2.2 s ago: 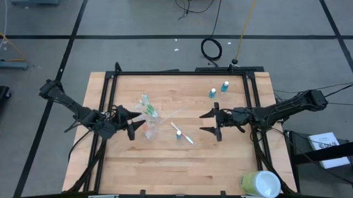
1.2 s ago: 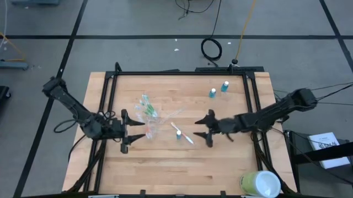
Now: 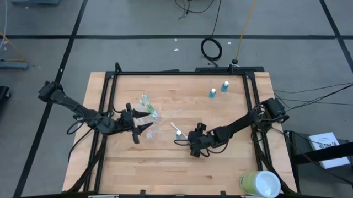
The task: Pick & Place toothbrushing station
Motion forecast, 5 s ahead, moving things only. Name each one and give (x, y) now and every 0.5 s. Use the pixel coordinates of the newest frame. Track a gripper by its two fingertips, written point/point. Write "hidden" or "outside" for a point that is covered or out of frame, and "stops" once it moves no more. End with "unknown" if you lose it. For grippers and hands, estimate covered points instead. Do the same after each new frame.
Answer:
white and pink toothbrush: (183, 133) (182, 133) (184, 130) (185, 121) (184, 110) (184, 113) (185, 121) (185, 123) stops
robot's left gripper: (151, 114)/(153, 123) (151, 114)/(153, 123) (151, 114)/(153, 123) (151, 114)/(153, 123) (151, 114)/(153, 123) (151, 114)/(153, 123) (155, 112)/(158, 120) (169, 116)/(170, 126) (171, 115)/(172, 125) (177, 117)/(177, 127) (177, 117)/(177, 127)
robot's right gripper: (193, 139)/(195, 132) (195, 138)/(196, 134) (195, 135)/(195, 133) (193, 124)/(194, 123) (194, 115)/(195, 114) (195, 117)/(195, 116) (195, 125)/(195, 125) stops

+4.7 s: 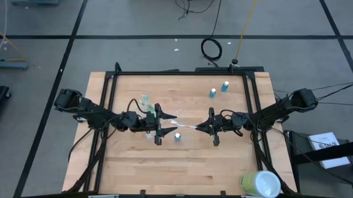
white and pink toothbrush: (186, 125) (186, 125) (186, 125) (186, 125) (171, 122) (151, 122) (141, 122) (144, 125) (148, 127) stops
robot's left gripper: (177, 117)/(177, 127) (177, 119)/(177, 126) (177, 120)/(177, 124) (177, 121)/(177, 123) (165, 119)/(165, 120) (147, 116)/(148, 117) (137, 116)/(137, 117) (142, 120)/(142, 121) (148, 123)/(148, 124) (149, 124)/(149, 125) (148, 127)/(150, 132)

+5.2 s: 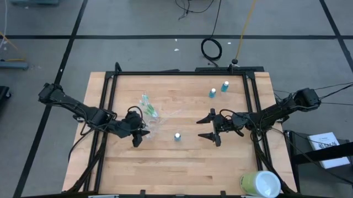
robot's left gripper: (148, 127)/(150, 132) (146, 119)/(147, 125) (152, 126)/(152, 134) (146, 121)/(147, 129) (149, 125)/(149, 132) stops
robot's right gripper: (198, 134)/(196, 123) (198, 134)/(196, 123) (198, 134)/(197, 123) (203, 126)/(205, 115) (205, 113)/(211, 104) (220, 92)/(229, 87) (224, 92)/(233, 88) (221, 90)/(229, 86) (220, 90)/(226, 87) (221, 90)/(225, 87) (221, 88)/(223, 87)

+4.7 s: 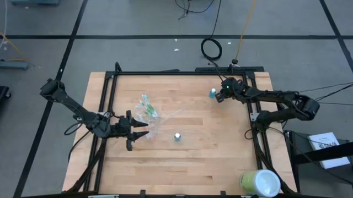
small blue mouthwash bottle: hidden hidden (217, 91) (204, 110) (202, 120) (206, 122) (208, 123) (207, 126) stops
small blue mouthwash bottle: (212, 93) (212, 93) (203, 96) stops
robot's left gripper: (148, 125)/(149, 132) (148, 125)/(149, 132) (148, 125)/(149, 132) (151, 123)/(152, 129) (166, 129)/(166, 136) (170, 130)/(170, 138) (166, 130)/(166, 138) stops
robot's right gripper: (221, 89)/(225, 87) (217, 91)/(219, 90) (214, 91)/(216, 89) (202, 109)/(203, 107) (198, 124)/(198, 121) (205, 124)/(206, 121) (206, 125)/(207, 122) (206, 126)/(207, 123) (206, 129)/(207, 124) (206, 129)/(208, 122) (219, 129)/(220, 122)

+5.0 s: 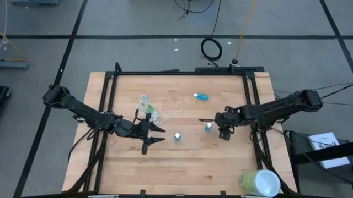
small blue mouthwash bottle: (208, 127) (208, 127) (208, 127) (208, 127) (207, 127) (207, 127) (206, 126) (201, 127) (195, 131) stops
robot's left gripper: (166, 131)/(165, 139) (166, 131)/(165, 139) (166, 131)/(165, 139) (166, 131)/(165, 139) (166, 131)/(165, 139) (166, 131)/(165, 139) (166, 131)/(165, 138) (171, 124)/(171, 131) (185, 127)/(185, 134) (194, 129)/(195, 136) (193, 123)/(194, 129)
robot's right gripper: (219, 129)/(220, 122) (215, 132)/(216, 126) (213, 131)/(214, 125) (210, 130)/(211, 124) (208, 132)/(208, 126) (206, 132)/(206, 127) (205, 130)/(205, 128) (196, 131)/(196, 128) (192, 136)/(192, 132) stops

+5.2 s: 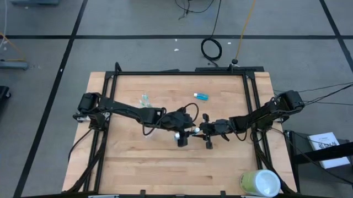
small blue mouthwash bottle: (195, 131) (195, 131) (196, 131) (193, 128) (177, 117) (158, 113) (148, 117) (148, 121) hidden hidden hidden
robot's left gripper: (194, 125)/(195, 132) (197, 128)/(197, 134) (197, 127)/(198, 132) (195, 127)/(196, 130) (177, 117)/(177, 120) (157, 112)/(158, 114) (147, 116)/(148, 117) (149, 120)/(150, 121) (150, 121)/(151, 123) (152, 123)/(153, 125) (153, 124)/(156, 130)

